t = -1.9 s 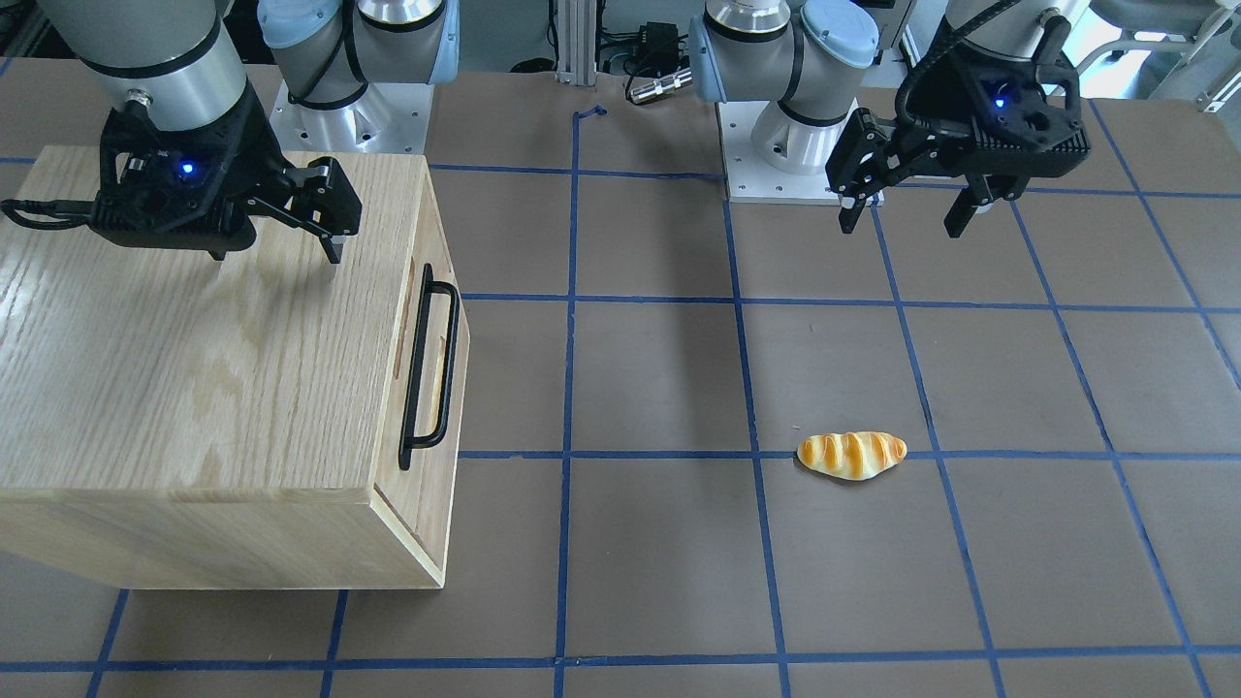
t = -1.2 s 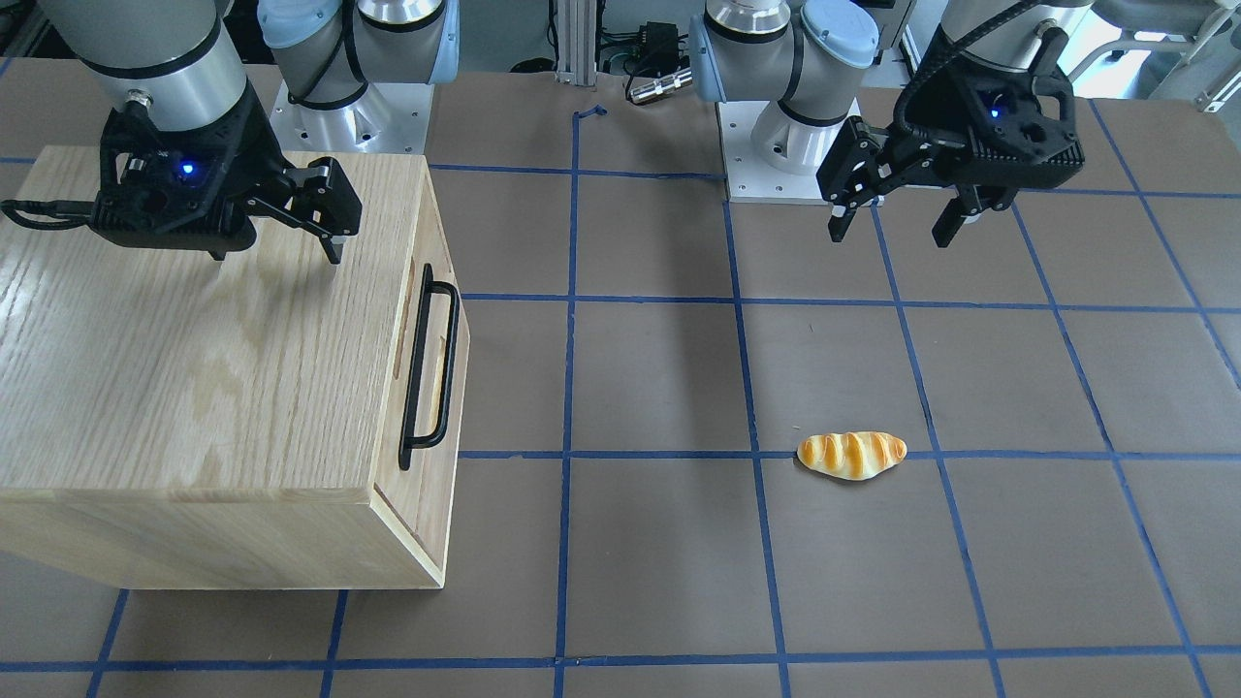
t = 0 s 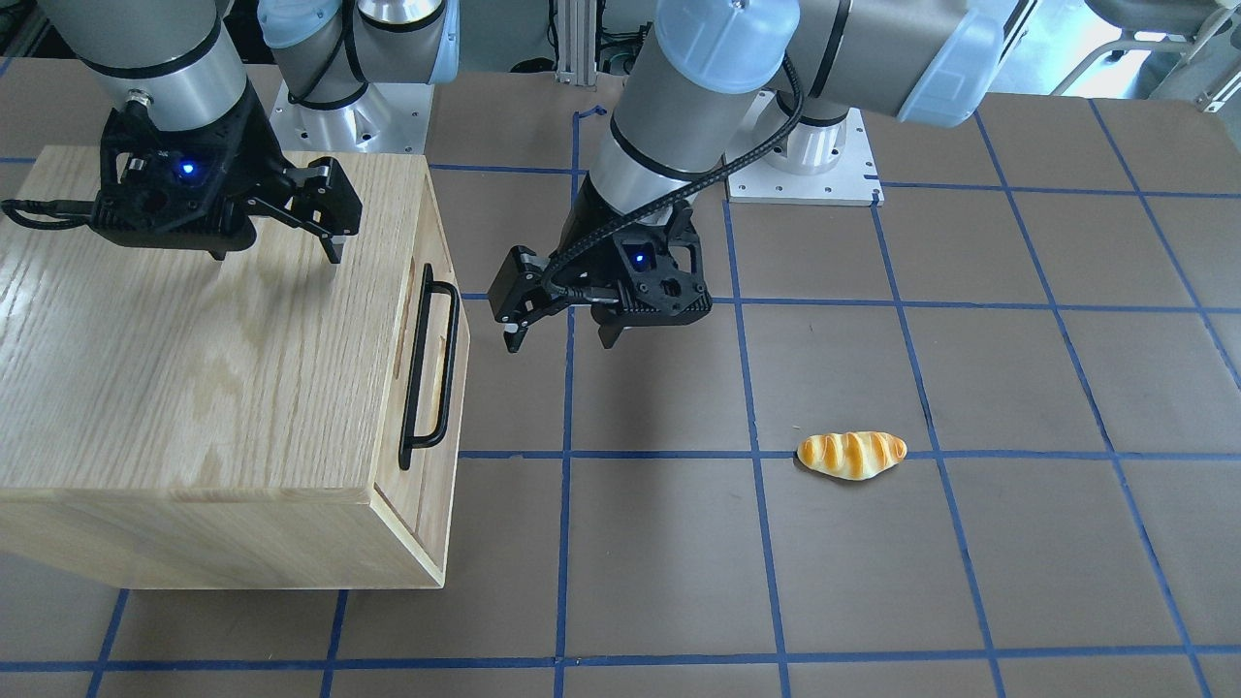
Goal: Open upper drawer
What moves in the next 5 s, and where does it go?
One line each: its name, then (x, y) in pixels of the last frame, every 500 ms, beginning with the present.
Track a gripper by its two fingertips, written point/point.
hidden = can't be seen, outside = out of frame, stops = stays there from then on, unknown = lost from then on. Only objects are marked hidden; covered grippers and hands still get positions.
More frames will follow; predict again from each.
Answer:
wooden upper drawer with black handle: (272, 357) (272, 357) (272, 357) (272, 357) (272, 357) (272, 357) (272, 357) (279, 357) (304, 357) (332, 357) (360, 357)
robot's left gripper: (602, 341)/(515, 346) (542, 348)/(458, 353) (515, 347)/(432, 349) (508, 361)/(424, 359) (511, 364)/(426, 356) (514, 367)/(430, 357) (524, 372)/(439, 361) (530, 373)/(447, 359) (546, 381)/(463, 361) (583, 387)/(501, 365) (612, 389)/(531, 367)

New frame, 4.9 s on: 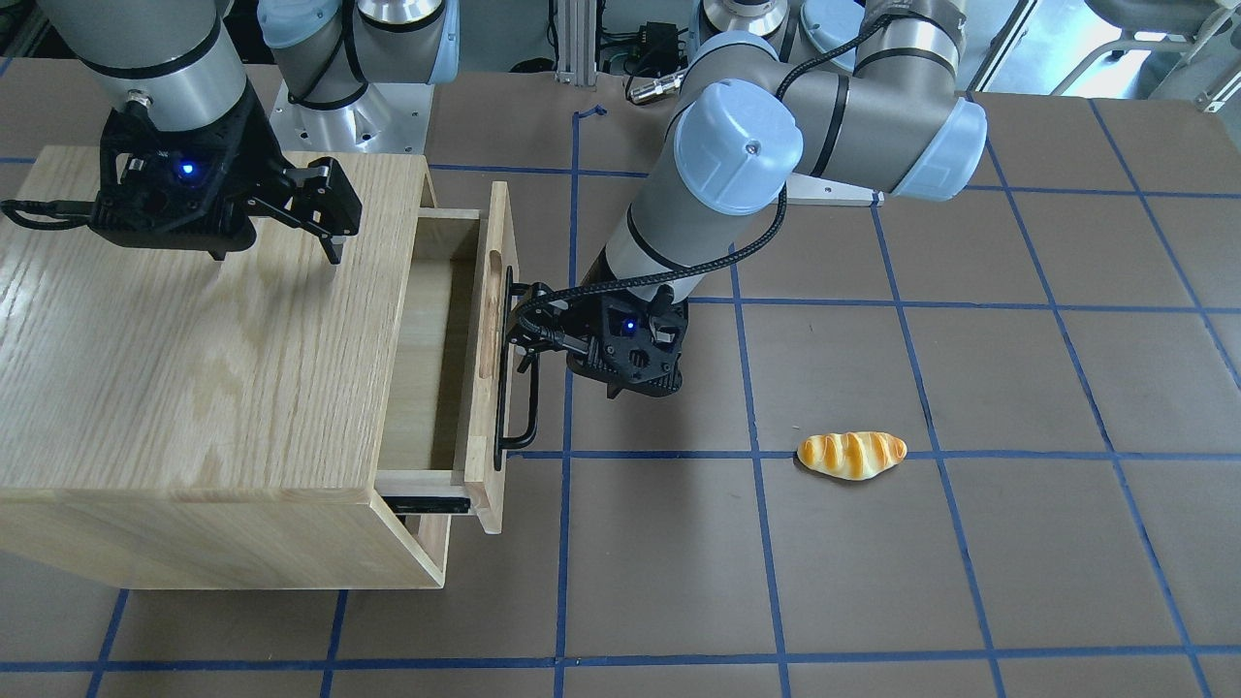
wooden upper drawer with black handle: (355, 357) (382, 357) (409, 357) (436, 357) (463, 357) (487, 357) (503, 357) (516, 357) stops
robot's left gripper: (607, 389)/(525, 367) (639, 388)/(559, 365) (662, 393)/(582, 368) (689, 396)/(611, 369) (708, 401)/(629, 373) (738, 409)/(660, 384) (762, 407)/(683, 385) (816, 337)/(730, 319) (907, 266)/(813, 258) (918, 244)/(823, 238) (924, 238)/(829, 233)

